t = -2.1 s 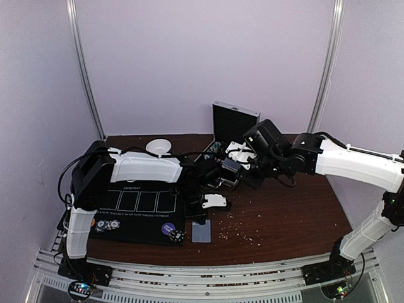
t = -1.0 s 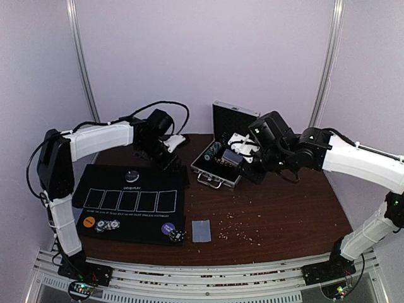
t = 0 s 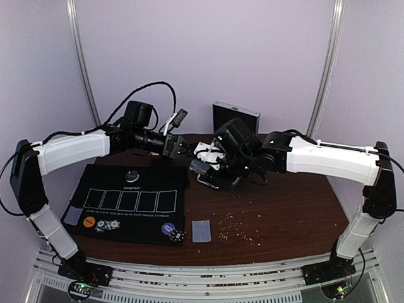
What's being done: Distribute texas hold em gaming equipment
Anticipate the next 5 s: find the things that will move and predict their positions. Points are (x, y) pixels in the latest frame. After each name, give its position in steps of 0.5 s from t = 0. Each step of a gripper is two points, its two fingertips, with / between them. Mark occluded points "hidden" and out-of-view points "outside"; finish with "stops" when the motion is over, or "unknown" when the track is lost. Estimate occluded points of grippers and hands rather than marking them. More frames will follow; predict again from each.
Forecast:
deck of blue-backed cards: (199, 167) (199, 167) (199, 167) (198, 167) (198, 168) (198, 168) (198, 167) (201, 166) (203, 164) (206, 165) (210, 168)
blue-backed playing card: (199, 165) (199, 166) (199, 166) (198, 166) (198, 167) (196, 166) (193, 163) (184, 154) (143, 148) (99, 163) (76, 193)
blue-backed playing card: hidden hidden hidden hidden hidden hidden hidden (202, 163) (203, 162) (206, 164) (210, 167)
left gripper: (193, 155)/(195, 148) (194, 158)/(196, 151) (196, 162)/(198, 154) (196, 163)/(197, 155) (193, 164)/(195, 158) (190, 161)/(192, 158) (186, 157)/(187, 155) (177, 151)/(177, 149) (136, 149)/(136, 147) (94, 166)/(94, 164) (73, 194)/(73, 192)
right gripper: (197, 162)/(197, 172) (197, 162)/(197, 172) (196, 162)/(196, 172) (196, 162)/(196, 172) (195, 163)/(195, 173) (195, 163)/(195, 173) (196, 162)/(196, 172) (198, 161)/(198, 171) (201, 159)/(201, 169) (204, 160)/(204, 170) (207, 163)/(207, 174)

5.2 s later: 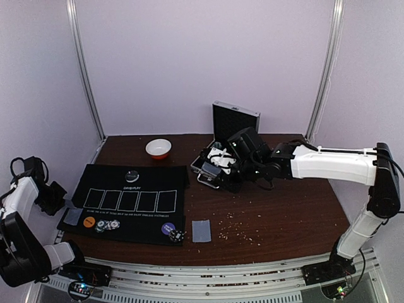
deck of blue-backed cards: (211, 170) (213, 169) (214, 169) (214, 169) (214, 169) (215, 169) (215, 169) (215, 169) (215, 170) (212, 162) (202, 159)
blue-backed playing card: (68, 204) (73, 207) (75, 211) (77, 214) (80, 216) (79, 215) (78, 216) stops
blue-backed playing card: (211, 169) (213, 167) (214, 167) (214, 167) (214, 167) (215, 168) (215, 168) (215, 168) (215, 168) (212, 161) (202, 157)
left gripper: (65, 204)/(66, 202) (68, 207)/(68, 205) (70, 211)/(71, 209) (71, 215)/(71, 214) (74, 219)/(75, 217) (74, 218)/(74, 217) (73, 221)/(74, 217) (68, 224)/(69, 212) (62, 210)/(69, 193) (107, 153)/(112, 145) (176, 153)/(178, 146)
right gripper: (208, 165)/(208, 175) (211, 164)/(210, 174) (211, 163)/(211, 174) (211, 163)/(211, 174) (211, 164)/(211, 174) (212, 164)/(211, 174) (212, 164)/(211, 174) (212, 164)/(211, 174) (213, 165)/(212, 175) (210, 157)/(209, 167) (200, 154)/(200, 164)

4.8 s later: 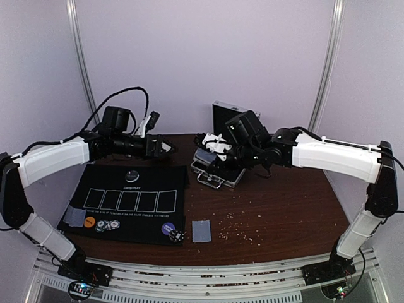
deck of blue-backed cards: (205, 157) (196, 164) (194, 166) (194, 166) (193, 166) (193, 167) (193, 168) (198, 167) (214, 163) (231, 157) (244, 154)
blue-backed playing card: (205, 155) (196, 162) (194, 165) (194, 163) (192, 163) (191, 164) (189, 165) (187, 161) (180, 145) (188, 185) (199, 224)
playing card with two black pips: hidden hidden hidden hidden hidden hidden hidden hidden (217, 161) (231, 156) (244, 153)
left gripper: (174, 153)/(175, 146) (182, 155)/(183, 146) (190, 159)/(190, 151) (191, 158)/(191, 154) (187, 157)/(188, 155) (183, 157)/(184, 154) (178, 157)/(179, 152) (180, 157)/(180, 152) (171, 145)/(172, 142) (181, 183)/(182, 181) (193, 220)/(196, 218)
right gripper: (203, 151)/(202, 162) (194, 159)/(194, 169) (192, 161)/(192, 171) (193, 161)/(193, 171) (192, 161)/(192, 171) (191, 162)/(191, 172) (191, 163)/(191, 173) (197, 162)/(197, 172) (212, 158)/(211, 168) (230, 153)/(228, 162) (243, 149)/(240, 158)

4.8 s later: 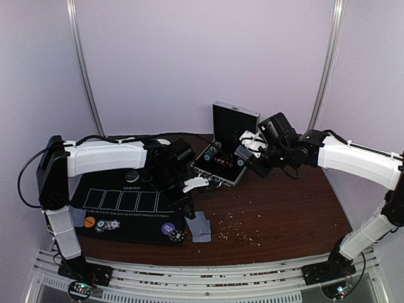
deck of blue-backed cards: (244, 153) (246, 155) (246, 155) (246, 155) (246, 155) (246, 155) (247, 153) (244, 151) (216, 162) (189, 170) (189, 172)
blue-backed playing card: (196, 223) (204, 228) (204, 232) (206, 232) (208, 233) stops
playing card with two black pips: (244, 152) (246, 153) (246, 153) (246, 153) (246, 153) (246, 153) (247, 151) (244, 150) (216, 161) (189, 168) (189, 171)
left gripper: (191, 218)/(193, 217) (199, 223)/(202, 222) (199, 226)/(202, 224) (200, 227)/(203, 225) (203, 228)/(207, 224) (204, 229)/(209, 224) (202, 217)/(207, 212) (192, 182)/(197, 178) (176, 146)/(178, 141) (187, 158)/(188, 150) (187, 163)/(189, 155)
right gripper: (242, 149)/(240, 158) (244, 150)/(242, 159) (244, 150)/(242, 159) (244, 150)/(242, 159) (244, 150)/(242, 159) (244, 150)/(242, 159) (246, 148)/(243, 157) (242, 147)/(240, 156) (214, 157)/(213, 167) (188, 165)/(187, 175) (187, 167)/(187, 177)

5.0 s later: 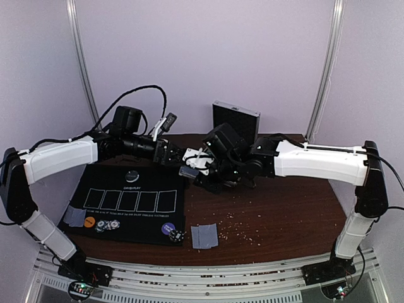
deck of blue-backed cards: (189, 172) (186, 172) (185, 170) (184, 167) (184, 166) (186, 166) (186, 166) (187, 165) (194, 163) (201, 161) (209, 158)
playing card with two black pips: (189, 171) (186, 171) (185, 169) (184, 166) (184, 164) (186, 165) (186, 164) (185, 163) (165, 158) (139, 153) (114, 147)
left gripper: (187, 163)/(189, 155) (184, 161)/(186, 153) (182, 164)/(183, 154) (182, 163)/(183, 153) (184, 160)/(185, 153) (184, 159)/(185, 156) (184, 158)/(185, 154) (179, 157)/(179, 152) (158, 153)/(158, 149) (133, 149)/(134, 146) (109, 145)/(110, 143)
right gripper: (187, 167)/(187, 177) (184, 167)/(184, 177) (184, 165)/(183, 176) (183, 162)/(182, 173) (183, 161)/(183, 171) (185, 161)/(184, 171) (185, 161)/(185, 171) (186, 160)/(185, 170) (192, 158)/(191, 168) (199, 156)/(198, 166) (206, 153)/(206, 164)

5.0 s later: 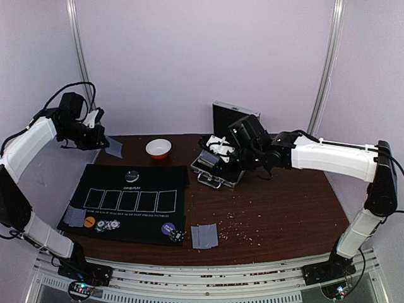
deck of blue-backed cards: (209, 158) (213, 161) (214, 160) (215, 158) (215, 157) (215, 157) (217, 158) (219, 156) (221, 152) (210, 152) (197, 154)
playing card with two black pips: (113, 147) (83, 155) hidden hidden (98, 196) (98, 196) (98, 197) (96, 198) stops
left gripper: (109, 145)/(109, 143) (83, 167)/(86, 165) (85, 191)/(88, 189) (84, 202)/(89, 201) (88, 197)/(95, 194) (96, 167)/(104, 157) (94, 191)/(103, 191) (92, 194)/(102, 195) (91, 194)/(102, 196) (134, 172)/(140, 171) (175, 151)/(176, 147)
right gripper: (206, 153)/(206, 163) (210, 156)/(209, 166) (211, 155)/(211, 165) (212, 153)/(212, 163) (213, 152)/(212, 162) (213, 152)/(212, 162) (215, 153)/(214, 163) (217, 151)/(216, 161) (219, 147)/(218, 158) (208, 147)/(207, 158) (195, 149)/(194, 159)

